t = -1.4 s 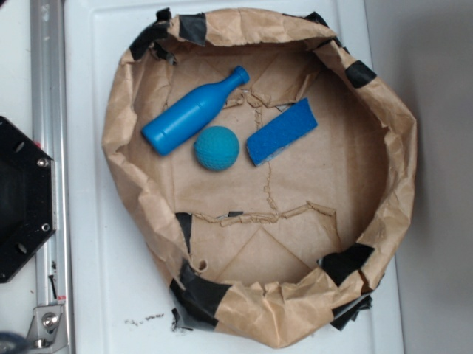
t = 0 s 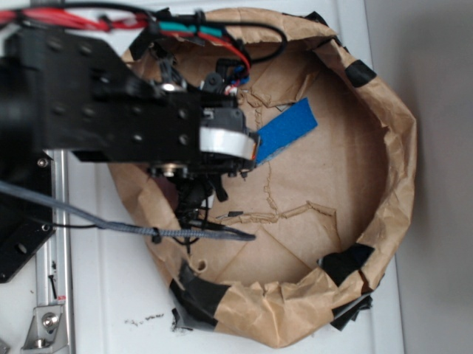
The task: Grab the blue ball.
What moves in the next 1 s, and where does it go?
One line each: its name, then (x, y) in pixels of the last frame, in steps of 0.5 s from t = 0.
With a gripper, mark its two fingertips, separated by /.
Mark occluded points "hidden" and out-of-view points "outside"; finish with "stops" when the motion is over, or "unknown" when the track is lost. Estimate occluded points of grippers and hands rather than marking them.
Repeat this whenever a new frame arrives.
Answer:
blue plastic bottle: (191, 113) (188, 100) (186, 90)
black robot gripper: (207, 109)/(201, 181) (215, 120)/(209, 174) (218, 124)/(212, 168)

